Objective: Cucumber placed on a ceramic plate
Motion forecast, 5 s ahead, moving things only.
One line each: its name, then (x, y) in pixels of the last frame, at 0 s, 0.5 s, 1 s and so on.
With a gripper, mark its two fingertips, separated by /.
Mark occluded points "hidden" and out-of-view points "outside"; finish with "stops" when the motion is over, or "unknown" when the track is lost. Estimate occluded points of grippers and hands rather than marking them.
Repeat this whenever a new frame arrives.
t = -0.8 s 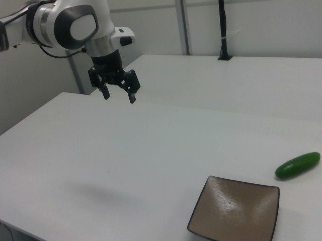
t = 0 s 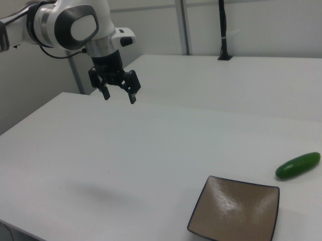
green cucumber: (298, 166) (298, 166) (298, 166) (298, 166) (298, 166) (298, 166) (298, 166) (298, 166) (297, 165) (297, 153) (297, 134)
gripper: (133, 102)/(110, 99) (135, 105)/(113, 100) (159, 107)/(139, 100) (210, 106)/(190, 97) (265, 112)/(245, 100) (304, 133)/(282, 119) (312, 155)/(291, 141) (307, 169)/(287, 154) (305, 172)/(287, 158) (302, 169)/(292, 161) (307, 144)/(296, 137)

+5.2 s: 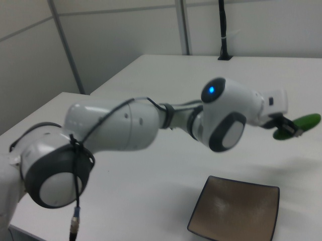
green cucumber: (297, 127) (266, 131) (236, 135) (208, 141) (215, 170) (222, 198) (225, 208) (228, 217) stops
gripper: (302, 133)/(292, 126) (260, 108)/(251, 101) (219, 116)/(209, 111) (216, 151)/(202, 146) (220, 187)/(205, 183) (231, 206)/(216, 202) (236, 211)/(220, 207) (236, 219)/(215, 213) (241, 208)/(209, 200) (216, 153)/(183, 149) (172, 111)/(143, 105)

